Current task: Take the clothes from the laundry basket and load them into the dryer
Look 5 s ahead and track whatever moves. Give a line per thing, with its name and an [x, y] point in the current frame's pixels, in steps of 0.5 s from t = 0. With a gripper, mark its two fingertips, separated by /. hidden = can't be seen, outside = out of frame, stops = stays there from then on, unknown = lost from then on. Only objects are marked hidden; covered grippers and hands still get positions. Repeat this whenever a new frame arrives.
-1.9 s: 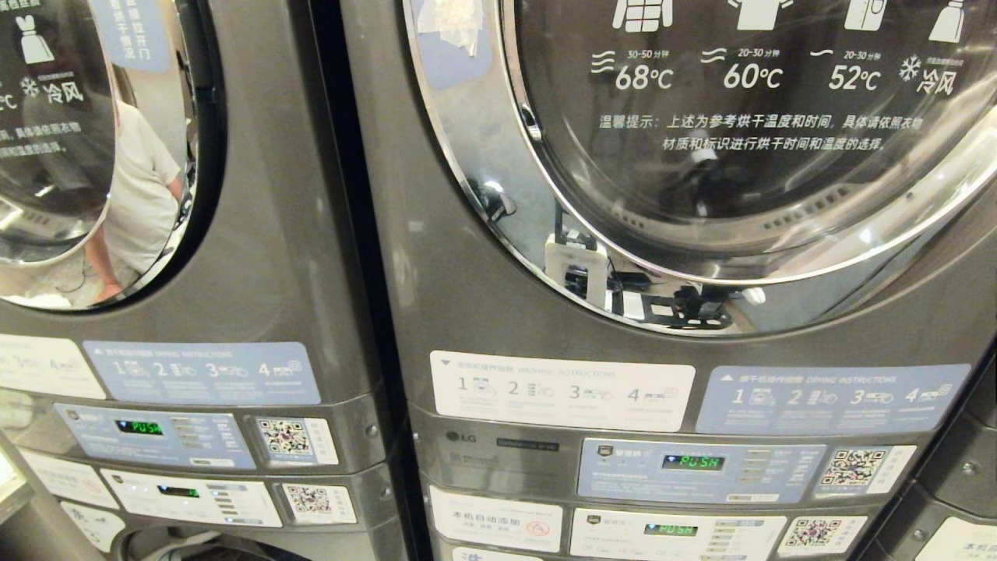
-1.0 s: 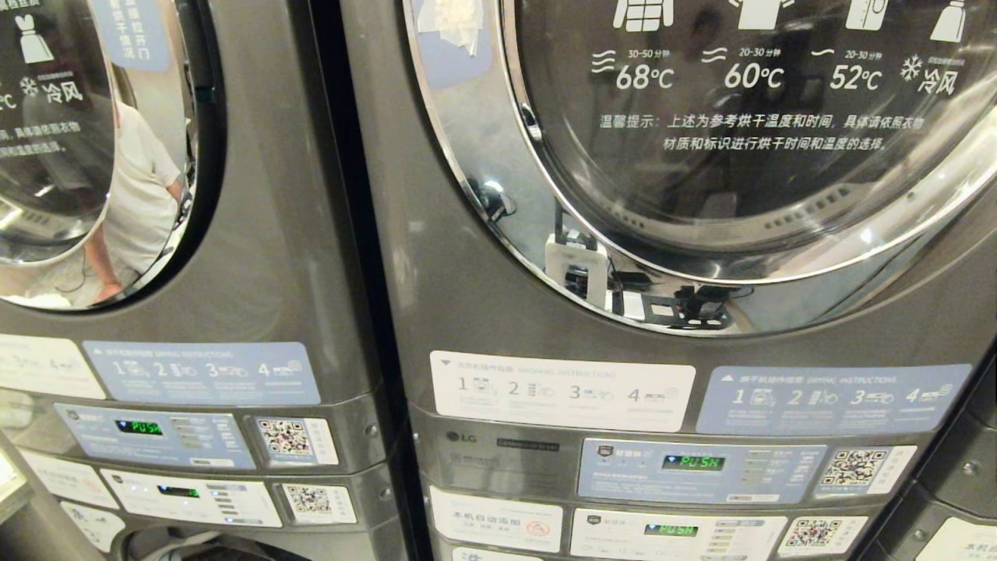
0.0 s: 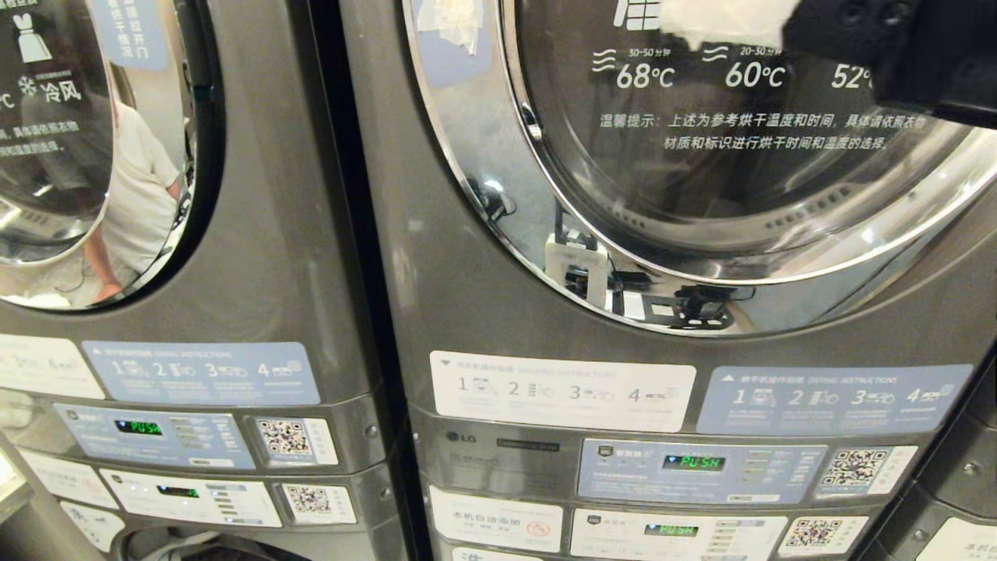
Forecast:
round glass dryer door: [724, 62] [724, 62] [724, 62] [724, 62] [722, 66] [743, 81] [774, 101] [804, 121] stops
right gripper: [662, 9]/[670, 22] [520, 41]/[529, 51] [424, 84]/[434, 93] [404, 111]/[415, 118] [393, 106]/[404, 113] outside outside outside outside outside outside

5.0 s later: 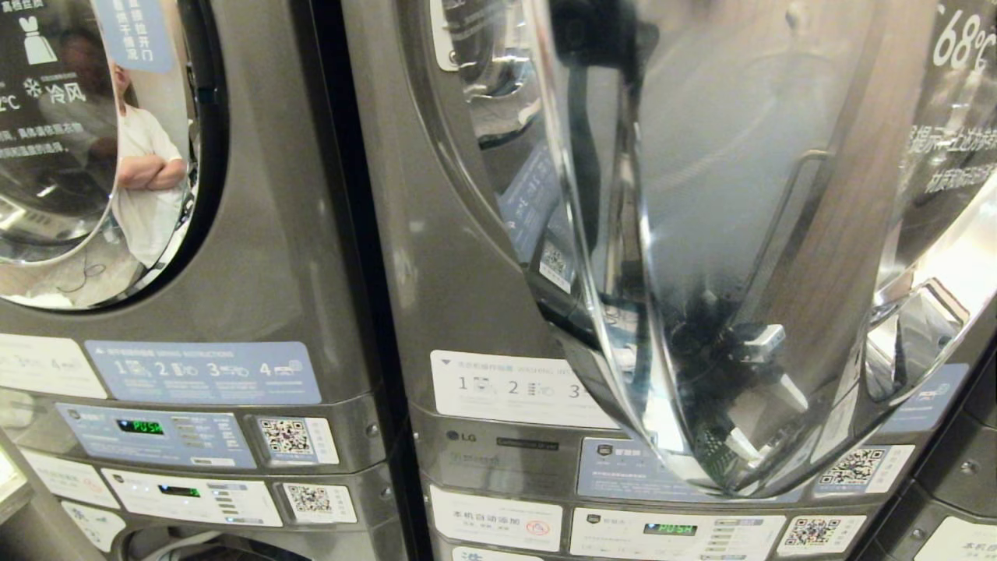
round glass dryer door: [810, 125] [810, 125] [810, 125] [806, 125] [783, 125] [754, 125] [718, 126] [701, 131] [682, 131] [613, 129] [543, 128]

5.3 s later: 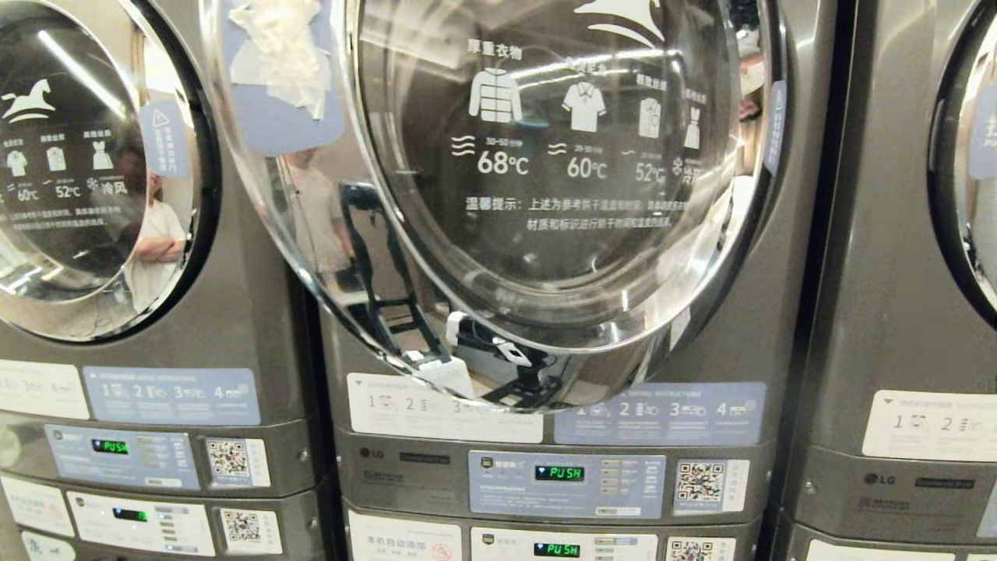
round glass dryer door: [506, 128] [384, 125] [284, 125] [271, 128] [308, 132] [332, 140] [343, 143] stops

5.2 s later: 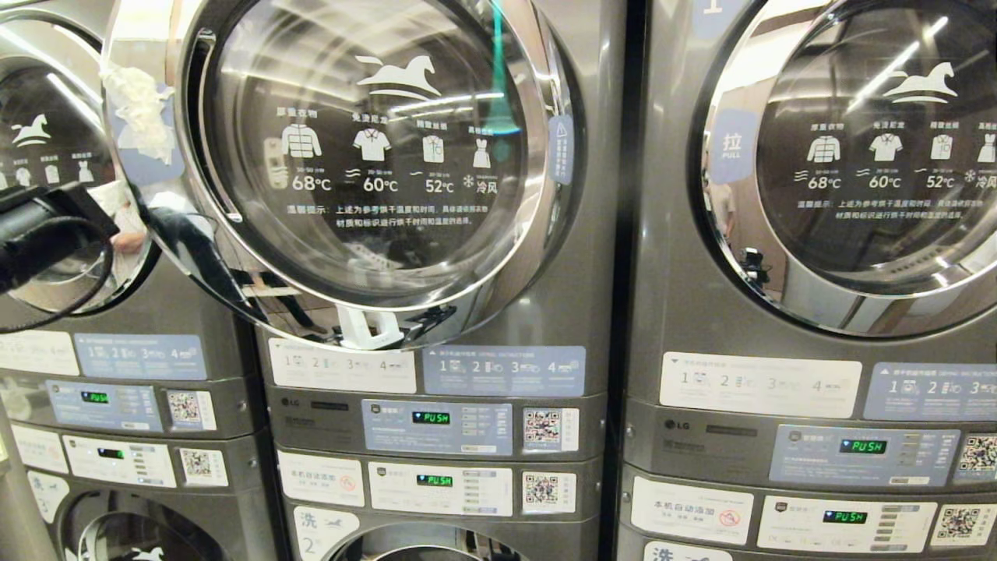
round glass dryer door: [343, 143] [330, 142] [326, 140] [403, 140] [589, 140] [743, 140] [800, 143] [810, 143] stops
left gripper: [129, 184]/[135, 193] [140, 224]/[147, 235] [164, 269]/[172, 282] [280, 323]/[288, 337] [421, 286]/[427, 301] [569, 253]/[574, 267] [641, 240]/[645, 253] outside outside outside outside

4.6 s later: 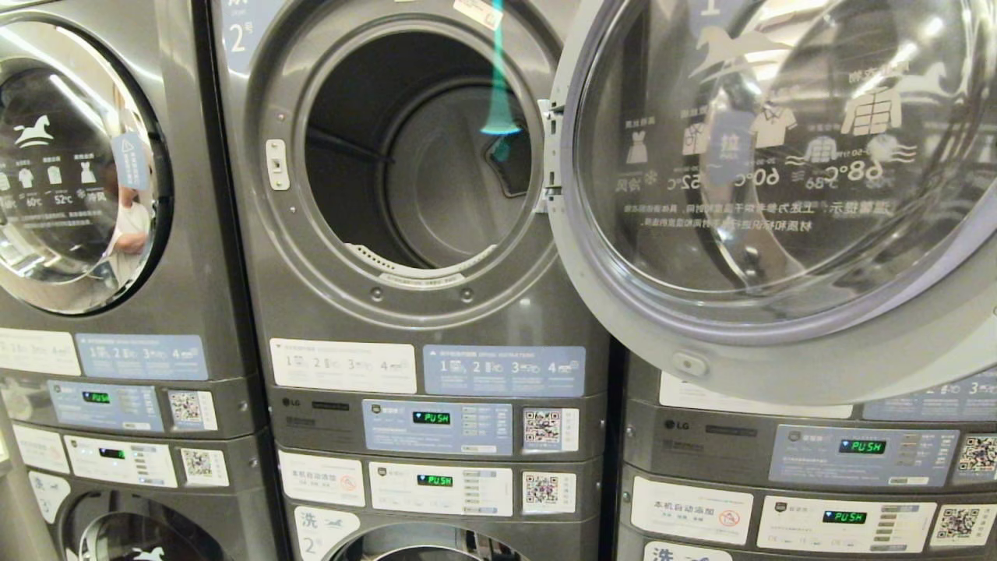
round glass dryer door: [810, 143] [810, 143] [810, 143] [810, 143] [828, 129] [849, 109] [868, 90] [872, 82] [875, 76] [877, 70] [879, 62]

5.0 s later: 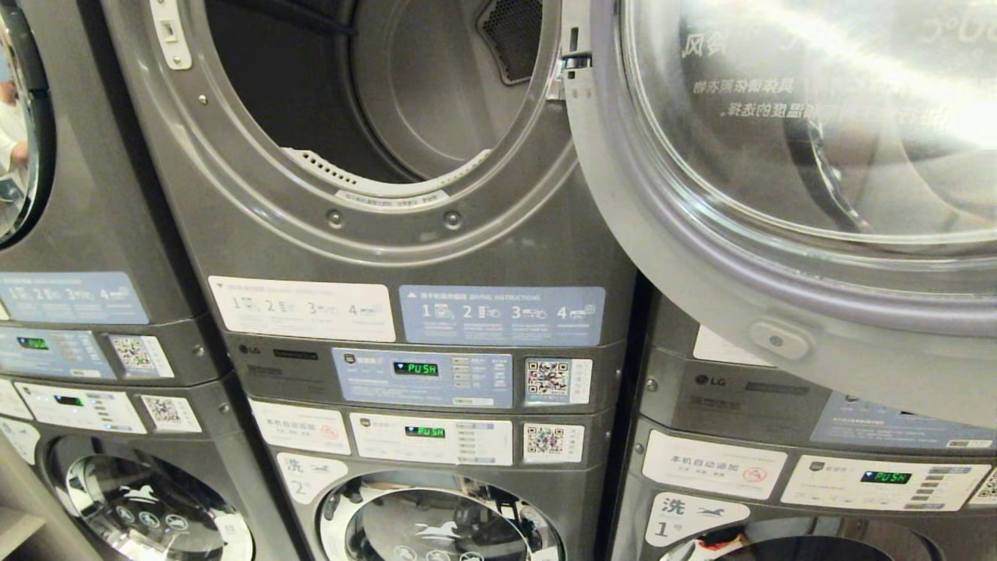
round glass dryer door: [879, 62] [880, 56] [881, 49] [884, 42] [887, 36] [890, 28] [894, 19] [938, 8] hidden hidden hidden

